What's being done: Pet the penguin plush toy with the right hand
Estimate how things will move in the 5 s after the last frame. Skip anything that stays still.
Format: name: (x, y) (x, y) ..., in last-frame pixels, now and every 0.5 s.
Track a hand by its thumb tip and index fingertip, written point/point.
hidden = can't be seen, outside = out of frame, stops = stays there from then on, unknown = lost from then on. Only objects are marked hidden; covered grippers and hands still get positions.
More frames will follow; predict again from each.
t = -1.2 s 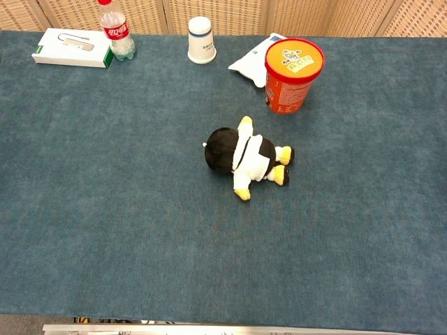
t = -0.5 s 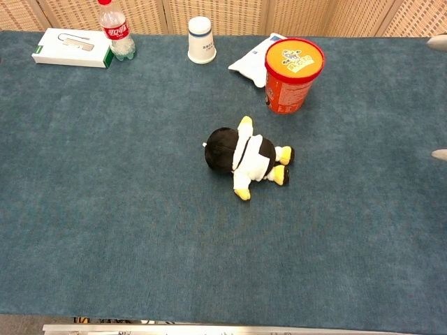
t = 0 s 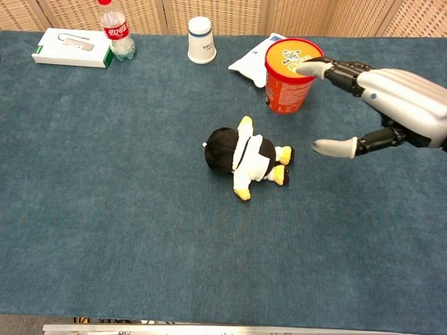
white five-fingered robot hand: (314, 145)/(297, 69) (229, 152)/(219, 96) (185, 168)/(180, 117) (179, 182)/(175, 133) (184, 180)/(178, 129) (181, 179)/(176, 129) (190, 180)/(185, 130) (190, 181)/(184, 130) (189, 181)/(183, 130) (194, 180)/(188, 128) (186, 180)/(181, 126)

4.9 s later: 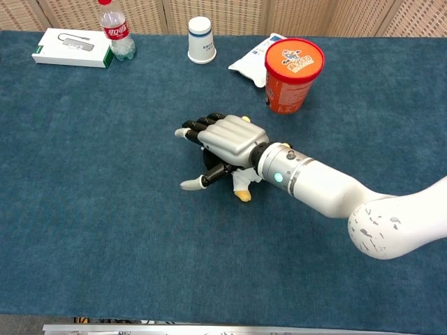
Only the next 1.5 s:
white five-fingered robot hand: (181, 185)/(175, 133) (230, 158)/(222, 93) (337, 129)/(326, 36) outside

